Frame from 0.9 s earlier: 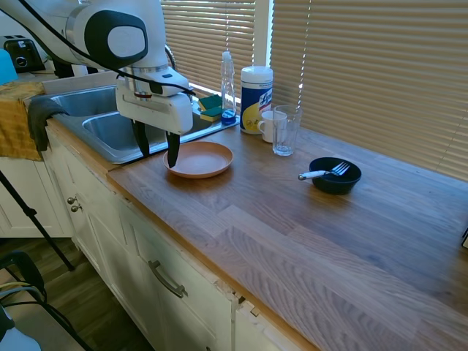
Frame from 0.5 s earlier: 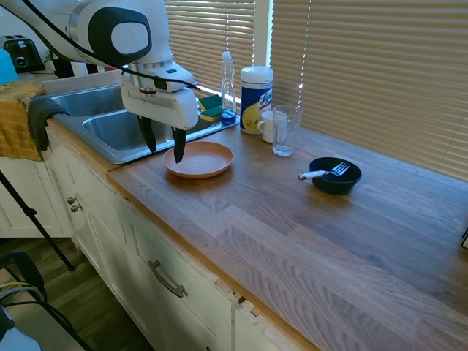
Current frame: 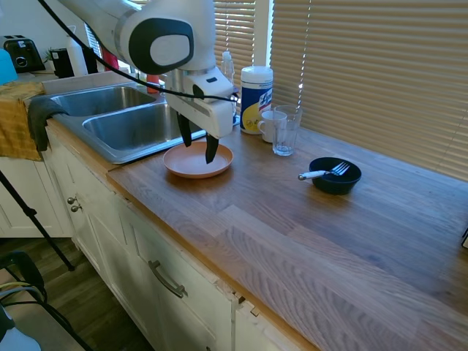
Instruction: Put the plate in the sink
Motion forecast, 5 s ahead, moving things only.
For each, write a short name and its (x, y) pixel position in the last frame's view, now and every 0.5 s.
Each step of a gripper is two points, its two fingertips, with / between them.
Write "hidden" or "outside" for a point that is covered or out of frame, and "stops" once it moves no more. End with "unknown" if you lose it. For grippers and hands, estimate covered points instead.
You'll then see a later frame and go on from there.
orange plate: (198, 159) (198, 159) (198, 159) (196, 158) (193, 156) (192, 154) (189, 144) (160, 118) (142, 102) (137, 107) (139, 124)
gripper: (209, 158)/(189, 144) (226, 172)/(208, 153) (226, 173)/(209, 153) (224, 171)/(207, 152) (221, 167)/(212, 157) (219, 167)/(217, 165) (216, 160)/(216, 160) (184, 121)/(184, 121) (159, 101)/(159, 101) (157, 108)/(157, 108) (157, 128)/(157, 128)

